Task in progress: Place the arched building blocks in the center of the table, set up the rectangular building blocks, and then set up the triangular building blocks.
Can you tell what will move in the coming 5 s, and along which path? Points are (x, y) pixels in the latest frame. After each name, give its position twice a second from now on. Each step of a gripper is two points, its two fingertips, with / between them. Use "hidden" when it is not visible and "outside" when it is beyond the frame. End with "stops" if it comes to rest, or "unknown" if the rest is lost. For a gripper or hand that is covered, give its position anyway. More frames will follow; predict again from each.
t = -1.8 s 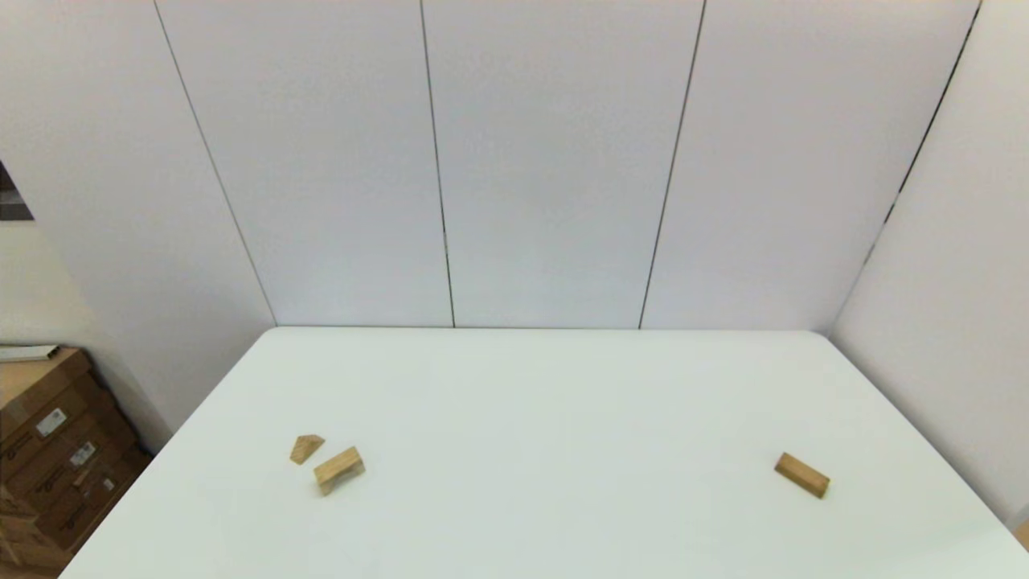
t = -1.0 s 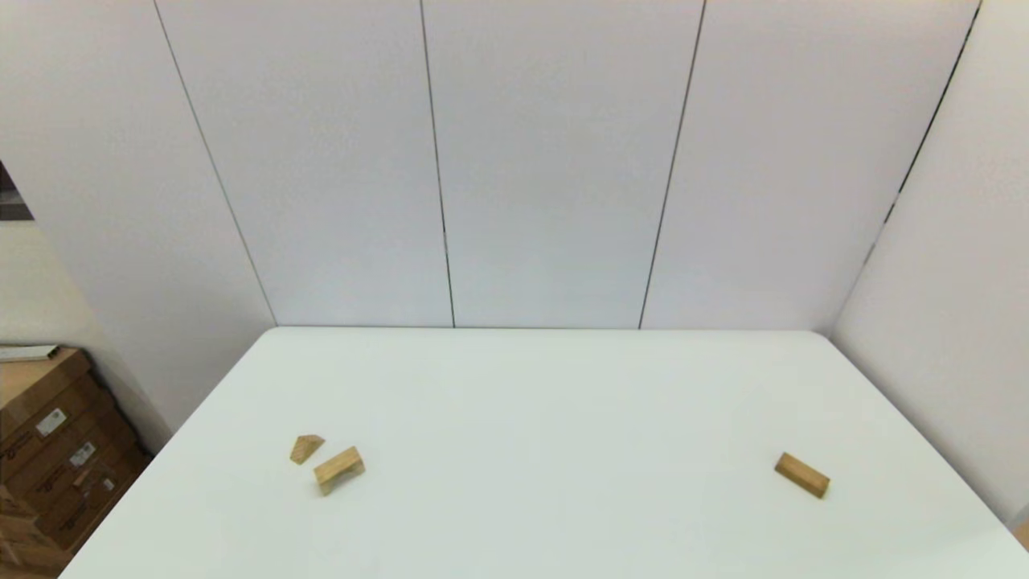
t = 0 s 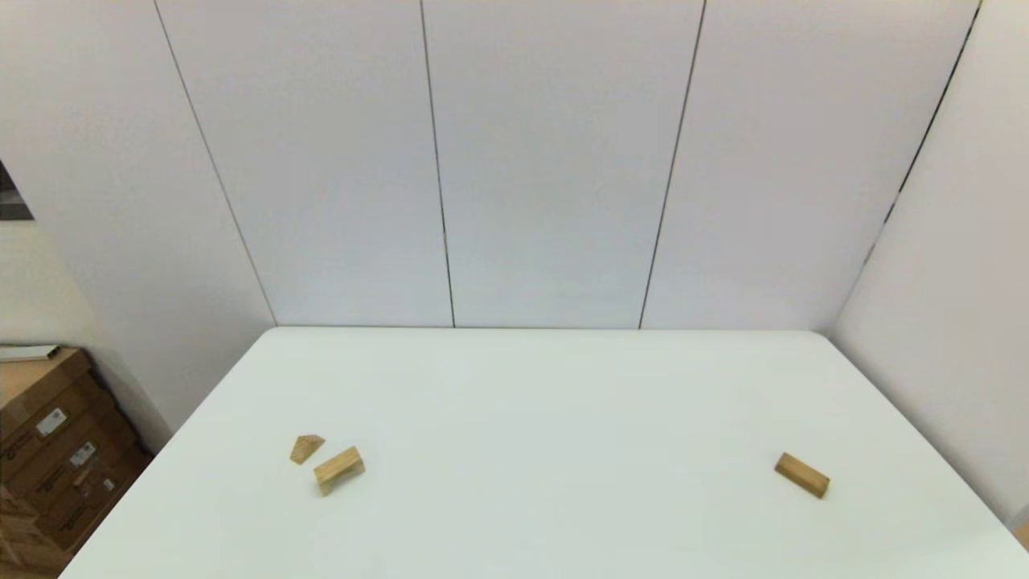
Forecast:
arched wooden block: (339, 470) (339, 470) (339, 470) (339, 470) (339, 470) (339, 470) (339, 470) (339, 470) (338, 466) (391, 448) (491, 455)
robot's left gripper: outside (4, 505)/(122, 520) (187, 445)/(258, 484) (244, 465)/(289, 520) (283, 450)/(320, 503) (324, 449)/(356, 502) (326, 451)/(358, 500) (322, 459)/(349, 498) (330, 468)/(339, 480) (367, 441)/(376, 453) (476, 453)/(483, 470)

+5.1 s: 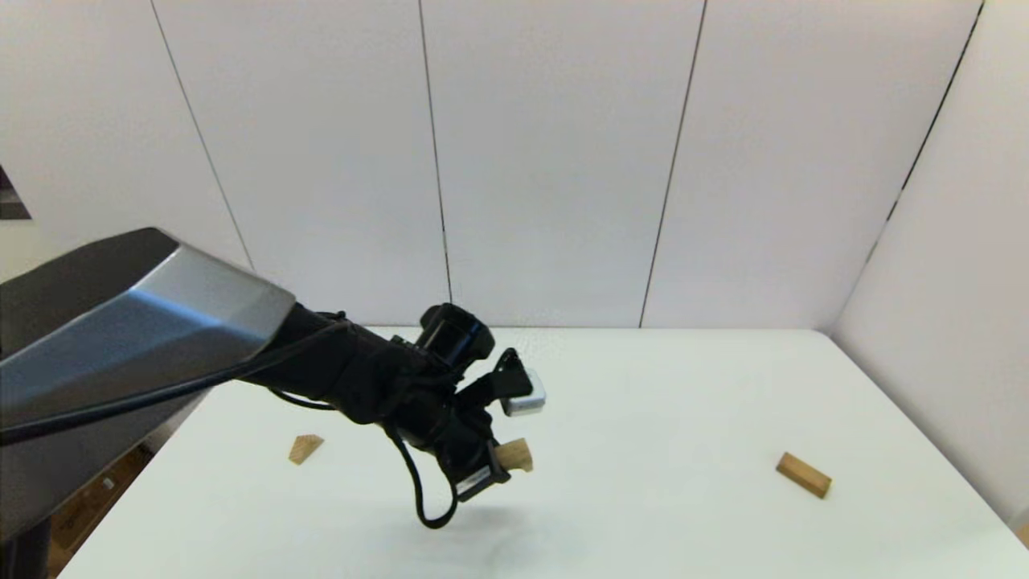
arched wooden block: (506, 458) (537, 486) (563, 500) (577, 500) (576, 504) (576, 513) (571, 513) stops
robot's left gripper: (490, 455)/(496, 473) (526, 474)/(531, 492) (555, 501)/(560, 520) (566, 488)/(571, 507) (564, 496)/(568, 515) (565, 502)/(569, 521) (561, 503)/(565, 522) (558, 500)/(562, 519) (557, 496)/(563, 522) (557, 477)/(568, 531) (530, 401)/(549, 467)

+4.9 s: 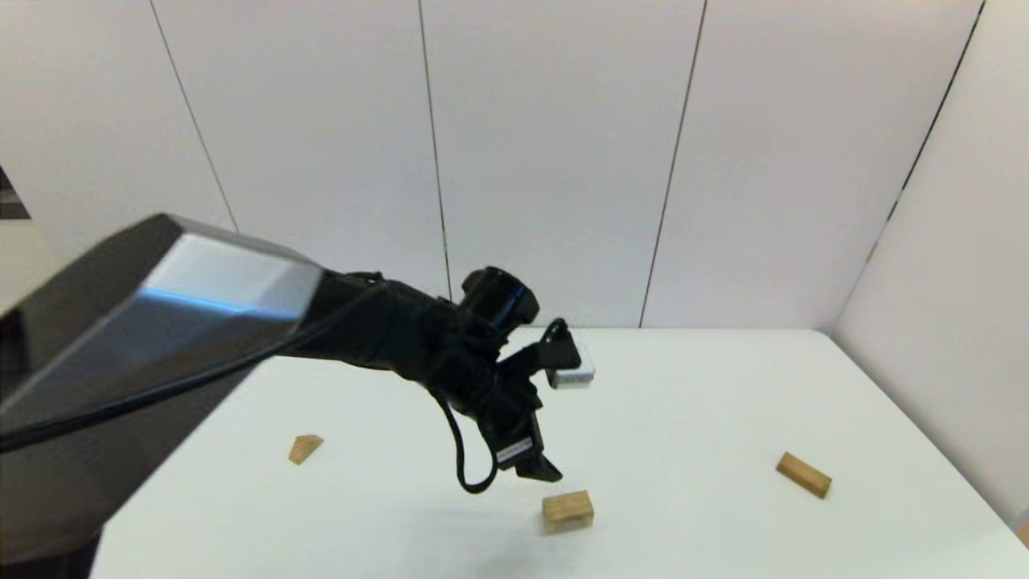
robot's left gripper: (537, 417)/(555, 481) (408, 296)/(446, 380) (22, 315)/(108, 411) outside outside outside stops
robot's right gripper: outside outside outside outside outside outside outside outside (934, 519)/outside (821, 464)/(898, 446) (800, 444)/(862, 424)

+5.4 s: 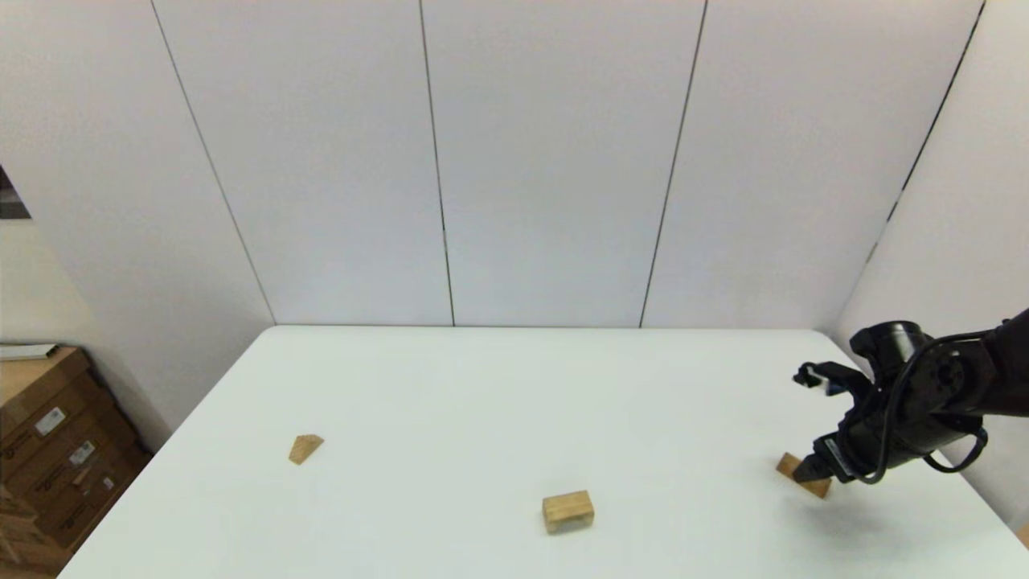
rectangular wooden block: (802, 474) (802, 474) (802, 474) (802, 475) (800, 477) (770, 449) (683, 446) (609, 481) (578, 504) (562, 511) (563, 509)
robot's right gripper: (796, 476)/(854, 456) (785, 493)/(840, 471) (774, 488)/(828, 467) (780, 487)/(814, 473) (792, 483)/(804, 478) (782, 456)/(795, 452) (684, 447)/(694, 437) (608, 489)/(615, 473) (580, 518)/(584, 499) (560, 522)/(564, 504) (567, 516)/(571, 499)

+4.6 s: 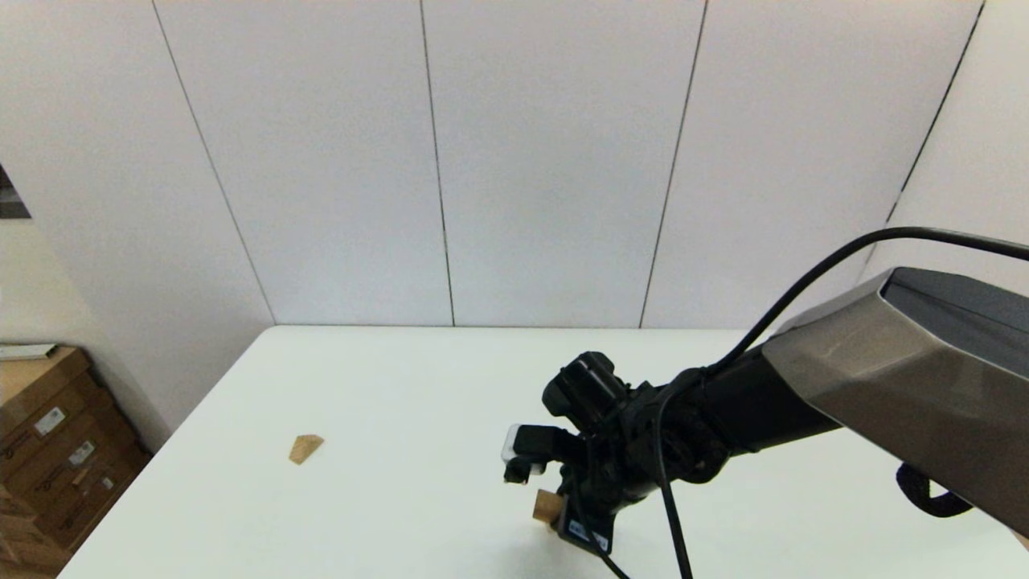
robot's right gripper: (560, 522)/(564, 504) (569, 514)/(573, 497) (571, 513)/(574, 496) (571, 513)/(574, 496) (566, 504)/(570, 488) (573, 511)/(577, 494) (573, 510)/(577, 494) (571, 508)/(575, 492) (566, 525)/(578, 479) (586, 452)/(614, 398) (777, 379)/(844, 324)

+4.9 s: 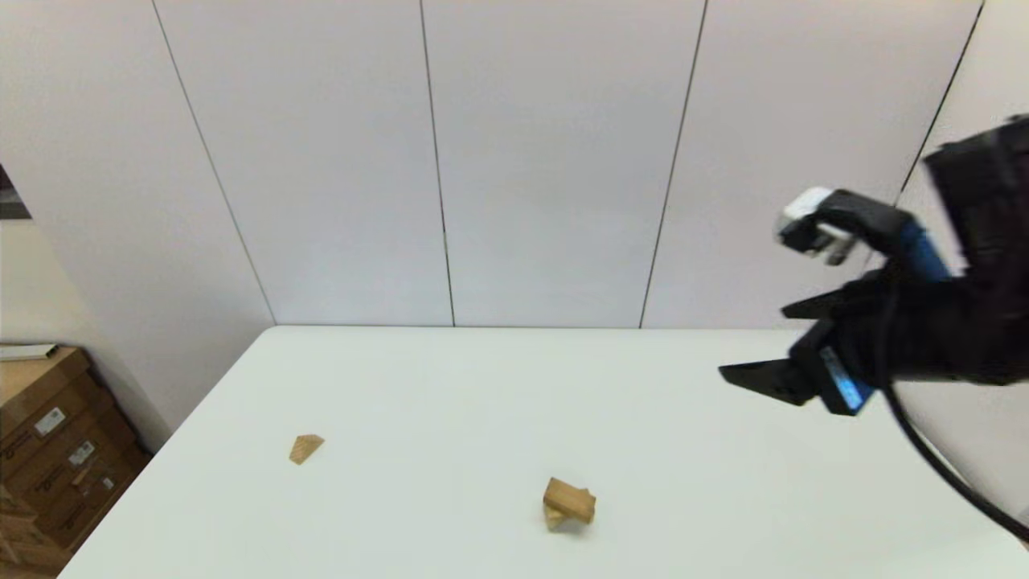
robot's left gripper: outside outside outside outside outside outside outside (64, 459)/(171, 457) (197, 431)/(273, 436) (238, 443)/(298, 462) (240, 441)/(298, 460)
robot's right gripper: (740, 377)/(800, 321) (991, 535)/outside outside outside outside stops

